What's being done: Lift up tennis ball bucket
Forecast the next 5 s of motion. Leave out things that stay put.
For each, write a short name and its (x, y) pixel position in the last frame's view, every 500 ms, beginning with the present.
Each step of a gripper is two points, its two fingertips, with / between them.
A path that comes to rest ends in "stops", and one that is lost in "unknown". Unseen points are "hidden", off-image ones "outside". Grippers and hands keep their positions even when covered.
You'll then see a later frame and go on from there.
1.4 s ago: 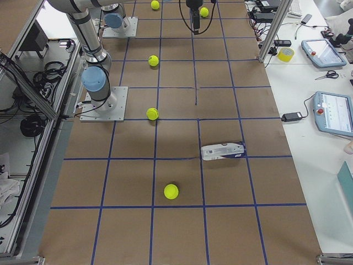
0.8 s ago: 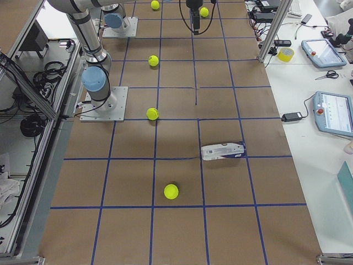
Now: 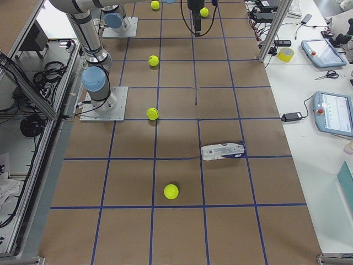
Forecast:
white and blue tennis ball can: (223, 151) (223, 151) (223, 151) (223, 151) (223, 151) (223, 151) (223, 151) (223, 151) (227, 134) (232, 113) (227, 93)
left gripper: (197, 36)/(197, 30) (204, 61)/(203, 54) (211, 86)/(210, 77) (217, 110)/(216, 100) (221, 132)/(220, 120) (226, 153)/(224, 140) (226, 159)/(224, 146) (225, 160)/(224, 147) (229, 142)/(227, 131) (235, 119)/(231, 110) (231, 97)/(225, 91)

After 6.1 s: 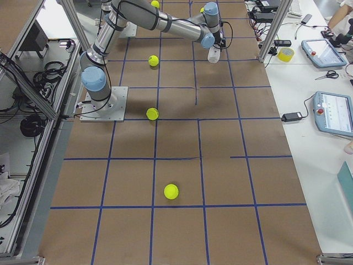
white and blue tennis ball can: (215, 51) (213, 48) (212, 46) (210, 44) stops
left gripper: (220, 50)/(210, 50) (220, 46)/(208, 46) (220, 41)/(206, 42) (221, 37)/(204, 38) (230, 31)/(212, 32) (221, 31)/(208, 30) (208, 32)/(202, 28) (197, 33)/(196, 27) stops
right gripper: outside outside outside outside outside outside outside (212, 29)/(208, 28) (212, 32)/(206, 32) stops

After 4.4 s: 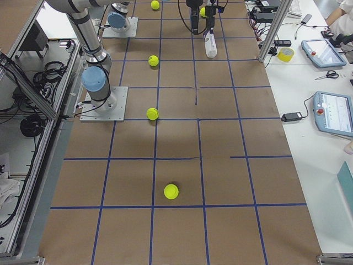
white and blue tennis ball can: (210, 44) (210, 43) (211, 43) (212, 38) (214, 31) (215, 30) (216, 29) (215, 30) (213, 33) stops
right gripper: (212, 34)/(205, 35) (212, 33)/(205, 34) (211, 32)/(205, 33) (214, 27)/(208, 28) (218, 22)/(211, 23) (218, 22)/(212, 23) (219, 23)/(213, 23) (217, 26)/(211, 26) (216, 29)/(210, 30) outside outside

